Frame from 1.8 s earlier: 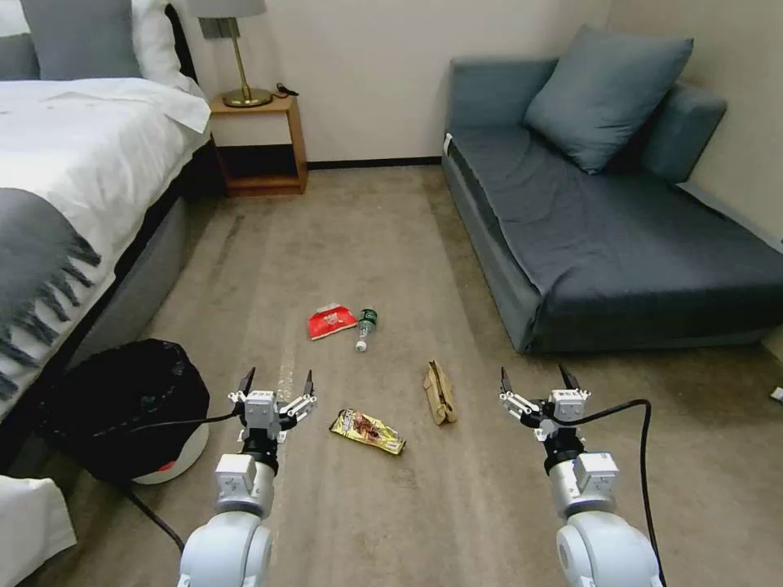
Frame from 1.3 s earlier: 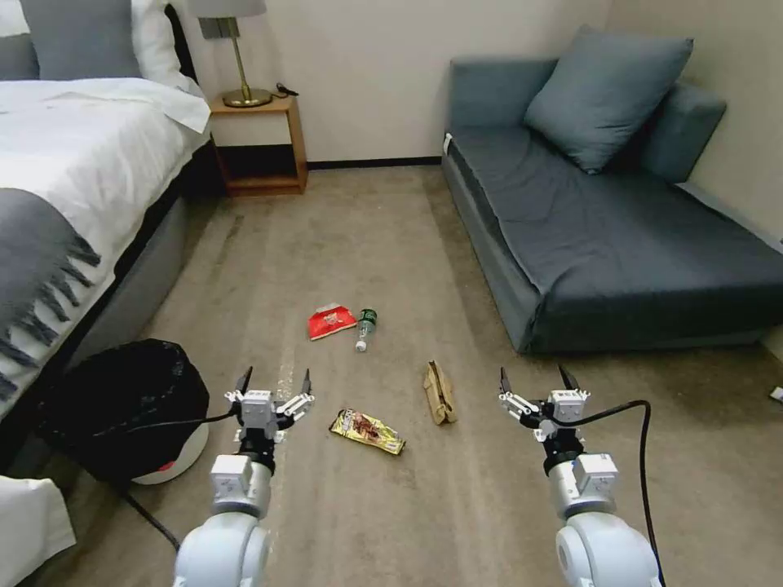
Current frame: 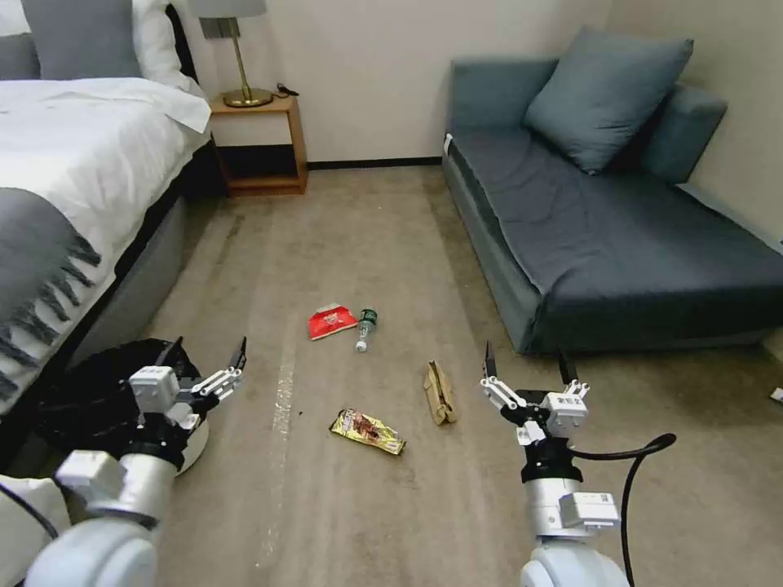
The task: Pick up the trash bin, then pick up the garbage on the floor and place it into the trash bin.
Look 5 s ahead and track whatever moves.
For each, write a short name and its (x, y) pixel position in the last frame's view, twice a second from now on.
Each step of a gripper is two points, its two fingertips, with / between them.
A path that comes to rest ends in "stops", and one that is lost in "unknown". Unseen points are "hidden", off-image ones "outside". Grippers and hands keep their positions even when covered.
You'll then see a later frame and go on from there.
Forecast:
trash bin with black liner: (125, 412) (125, 412) (125, 412) (125, 412) (125, 412) (125, 412) (124, 413) (123, 413) (146, 402) (166, 400) (175, 415)
robot's left gripper: (183, 343)/(244, 342) (114, 352)/(173, 344) (16, 366)/(83, 347) (24, 409)/(87, 385) (14, 421)/(77, 394) (31, 437)/(79, 414) (47, 437)/(64, 429) (54, 431)/(60, 428) (81, 379)/(86, 378) (97, 372)/(102, 371) (108, 381)/(113, 381)
robot's right gripper: (559, 349)/(490, 345) (583, 358)/(519, 350) (565, 360)/(503, 354) (565, 364)/(503, 359) (560, 365)/(497, 361) (568, 365)/(504, 360) (571, 362)/(507, 356) (579, 360)/(514, 353) (569, 365)/(506, 360) (526, 365)/(465, 375) (515, 384)/(456, 396)

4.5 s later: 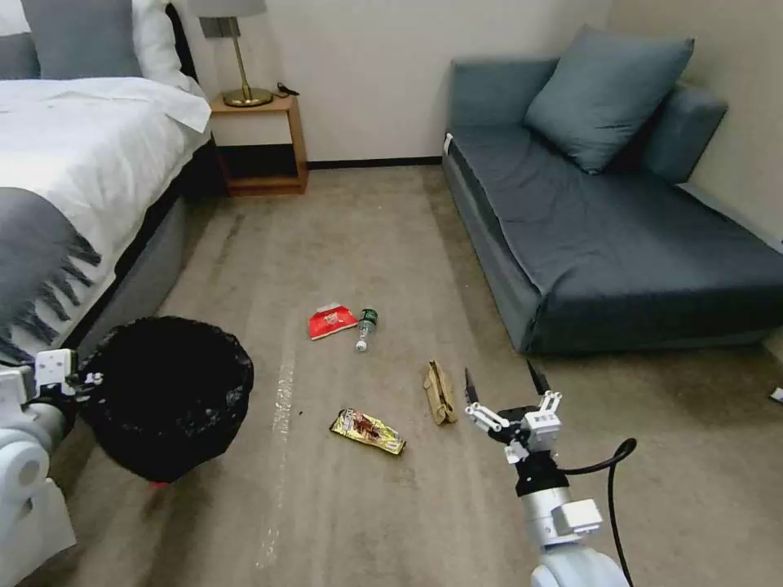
trash bin with black liner: (166, 400) (175, 415) (175, 426) (169, 428) (172, 433) (177, 439) (182, 444) (184, 446) (187, 451) (191, 448) (189, 442)
brown paper bag: (439, 393) (439, 394) (441, 417) (444, 446) (445, 465) (445, 464) (446, 463) (434, 441) (347, 353) (221, 361) (174, 378)
yellow snack wrapper: (368, 432) (368, 433) (367, 459) (365, 496) (364, 518) stops
plastic bottle with green label: (366, 329) (366, 329) (364, 345) (363, 367) (362, 380) stops
red snack packet: (332, 322) (332, 322) (329, 337) (325, 359) (323, 371) stops
robot's left gripper: (97, 372)/(102, 371) (108, 381)/(113, 381) (109, 391)/(114, 390) (96, 398)/(101, 398) (101, 401)/(106, 401) (109, 408)/(114, 407) (116, 408)/(120, 408) (118, 412)/(123, 411) (122, 419)/(127, 418) (127, 413)/(131, 412) (128, 412)/(133, 411)
robot's right gripper: (526, 365)/(465, 375) (515, 384)/(456, 396) (514, 394)/(456, 406) (506, 400)/(451, 413) (461, 433)/(413, 449) (466, 457)/(427, 469) (458, 462)/(436, 468) (452, 458)/(452, 458) (327, 359)/(326, 359) (183, 376)/(182, 376) (196, 378)/(174, 391)

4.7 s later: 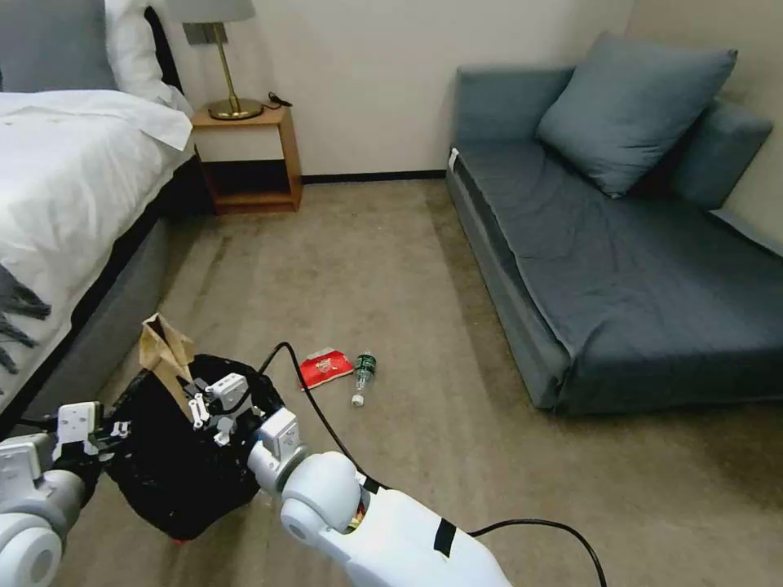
trash bin with black liner: (193, 446) (186, 439) (179, 432) (172, 424) (177, 426) (181, 428) (182, 431) (184, 432) (192, 434) (203, 438) (210, 439)
brown paper bag: (171, 364) (175, 387) (179, 410) (182, 433) (186, 434) (190, 435) (190, 438) (191, 439) (200, 441) (212, 446) (220, 449)
yellow snack wrapper: (365, 516) (365, 516) (365, 516) (365, 516) (365, 516) (365, 516) (367, 496) (376, 462) (321, 393) (219, 353) (175, 362)
robot's left gripper: (129, 412)/(134, 411) (128, 412)/(133, 411) (112, 408)/(117, 407) (102, 397)/(107, 396) (104, 399)/(109, 398) (112, 397)/(116, 396) (112, 398)/(116, 397) (113, 400)/(117, 399) (128, 404)/(132, 403) (139, 408)/(144, 407) (145, 406)/(150, 405)
robot's right gripper: (183, 379)/(181, 380) (203, 374)/(165, 397) (341, 362)/(296, 393) (391, 455)/(365, 499) (382, 493)/(360, 539) (386, 499)/(367, 535) (379, 509)/(372, 525) (391, 482)/(391, 482) (354, 376)/(354, 376) (210, 390)/(210, 390) (200, 385)/(187, 396)

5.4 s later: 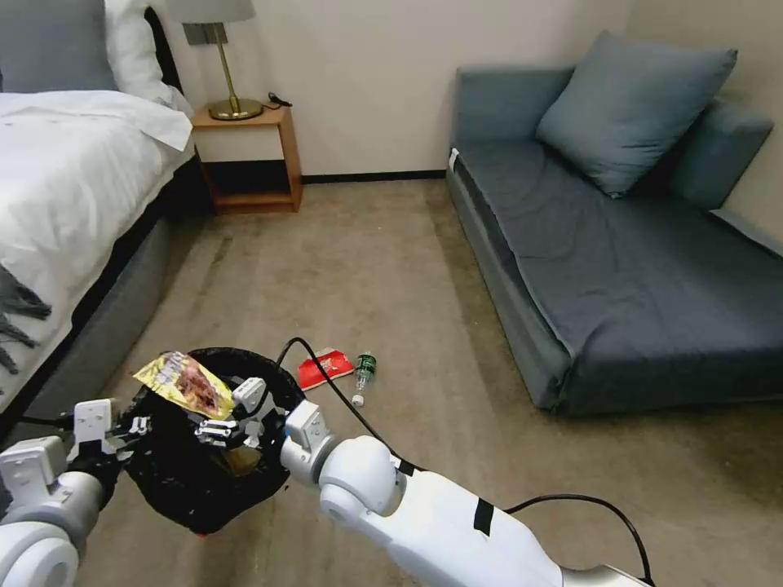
trash bin with black liner: (213, 440) (206, 437) (191, 434) (181, 429) (176, 427) (173, 425) (170, 423) stops
brown paper bag: (223, 450) (215, 445) (204, 442) (198, 439) (195, 435) (191, 434) stops
yellow snack wrapper: (185, 385) (212, 405) (193, 407) (182, 409) (179, 409) (176, 408) stops
plastic bottle with green label: (363, 378) (363, 378) (363, 378) (363, 387) (361, 417) (359, 461) (357, 511) stops
red snack packet: (324, 369) (324, 369) (324, 369) (323, 379) (319, 406) (312, 449) (305, 496) stops
robot's left gripper: (149, 405)/(154, 405) (138, 404)/(143, 403) (117, 403)/(122, 401) (110, 402)/(115, 400) (103, 398)/(108, 397) (103, 399)/(108, 398) (97, 398)/(102, 397) stops
robot's right gripper: (222, 379)/(184, 410) (285, 342)/(234, 378) (435, 333)/(386, 361) (460, 368)/(408, 396) (448, 375)/(398, 404) (440, 380)/(392, 410) (427, 395)/(382, 428) (397, 430)/(388, 486) (372, 445)/(394, 491) (355, 467)/(384, 504) (336, 478)/(367, 512)

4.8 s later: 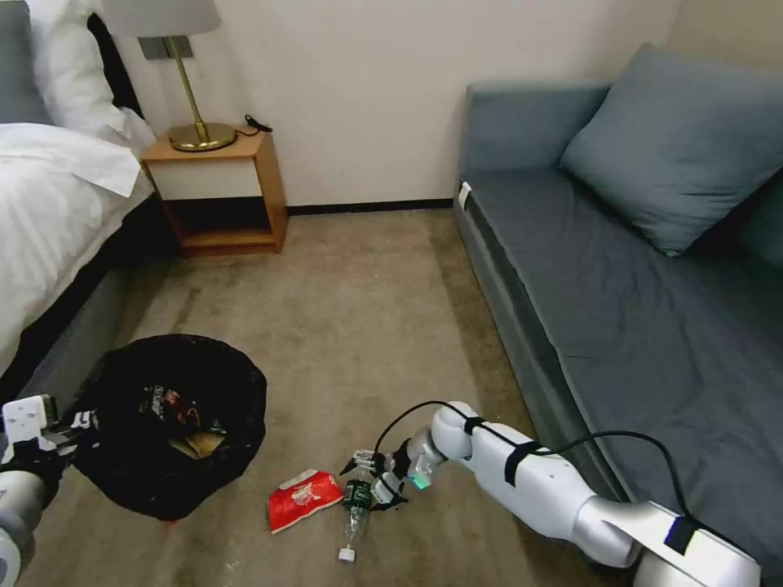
trash bin with black liner: (169, 427) (166, 430) (170, 432) (171, 432) (174, 431) (182, 432) (190, 434) (188, 435) (167, 437) (151, 441) (147, 443)
brown paper bag: (188, 435) (187, 439) (191, 440) (192, 440) (195, 439) (203, 440) (212, 443) (209, 445) (184, 451) (167, 457) (162, 459)
yellow snack wrapper: (171, 408) (169, 412) (172, 413) (174, 413) (177, 413) (185, 414) (195, 416) (192, 418) (170, 425) (154, 431) (149, 433)
plastic bottle with green label: (355, 515) (352, 515) (352, 515) (363, 510) (360, 401) (286, 342) (169, 357) (163, 411) (165, 470) (155, 479) (151, 481)
robot's left gripper: (94, 402)/(99, 400) (93, 404)/(98, 402) (96, 406)/(101, 404) (97, 405)/(102, 404) (98, 405)/(103, 403) (111, 406)/(116, 404) (120, 408)/(125, 407) (120, 407)/(125, 405) (91, 414)/(96, 412) (71, 419)/(76, 418) (68, 425)/(73, 423)
robot's right gripper: (342, 474)/(373, 509) (331, 486)/(366, 513) (341, 502)/(362, 517) (357, 496)/(365, 503) (376, 399)/(375, 412) (268, 340)/(258, 352) (162, 359)/(147, 371) (181, 359)/(137, 398) (252, 346)/(205, 397) (356, 402)/(339, 453) (316, 454)/(308, 506)

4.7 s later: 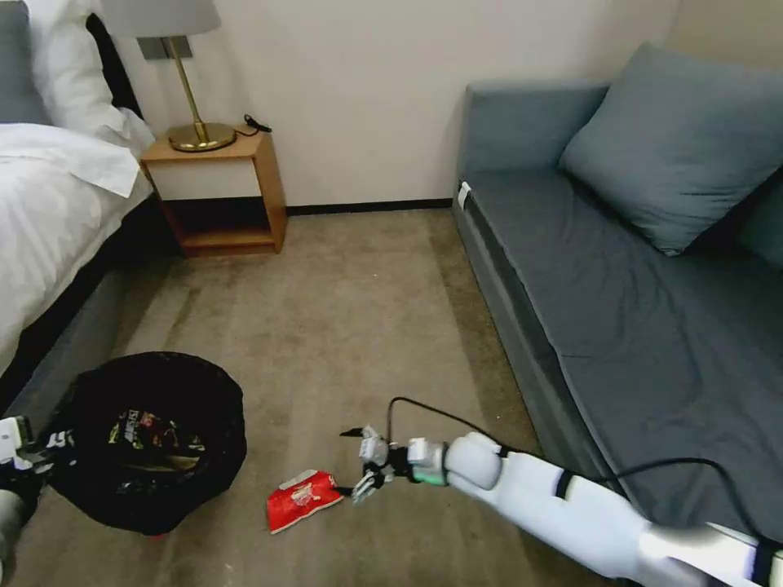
trash bin with black liner: (147, 443) (147, 443) (147, 443) (148, 440) (149, 440) (147, 440) (143, 444) (142, 443) (144, 439) (147, 430) (155, 424)
plastic bottle with green label: (152, 481) (151, 481) (151, 481) (153, 478) (154, 478) (151, 478) (146, 482) (146, 481) (146, 475) (148, 467) (157, 460)
red snack packet: (303, 500) (303, 500) (303, 500) (302, 503) (324, 459) (318, 385) (217, 350) (139, 378) (169, 419) (184, 432) (194, 424)
robot's right gripper: (342, 437)/(331, 489) (307, 456)/(298, 507) (297, 468)/(288, 512) (298, 477)/(296, 493) (306, 473)/(306, 474) (352, 359)/(352, 359) (202, 342)/(202, 343) (143, 362)/(135, 370) (169, 344)/(129, 382) (366, 262)/(317, 286) (521, 314)/(465, 324)

